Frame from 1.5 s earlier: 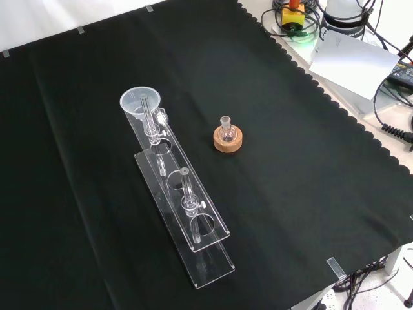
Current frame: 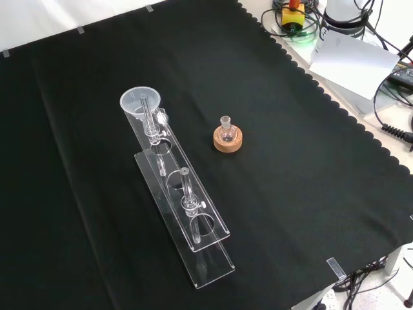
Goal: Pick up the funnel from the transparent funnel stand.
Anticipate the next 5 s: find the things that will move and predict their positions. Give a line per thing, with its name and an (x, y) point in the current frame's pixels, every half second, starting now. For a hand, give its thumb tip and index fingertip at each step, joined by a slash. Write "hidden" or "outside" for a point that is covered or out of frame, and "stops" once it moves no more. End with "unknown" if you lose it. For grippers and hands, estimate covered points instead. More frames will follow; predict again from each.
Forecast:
translucent plastic funnel: (141, 106) (141, 106) (141, 106) (141, 106) (141, 106) (141, 106) (141, 106) (141, 106) (141, 106) (140, 98) (140, 90)
white robot hand: outside outside (155, 39)/(110, 34) (158, 55)/(109, 50) (163, 80)/(106, 77) (167, 89)/(108, 89) (170, 98)/(110, 101) (171, 103)/(110, 108) (171, 106)/(110, 112) (168, 99)/(111, 104) (165, 92)/(111, 96)

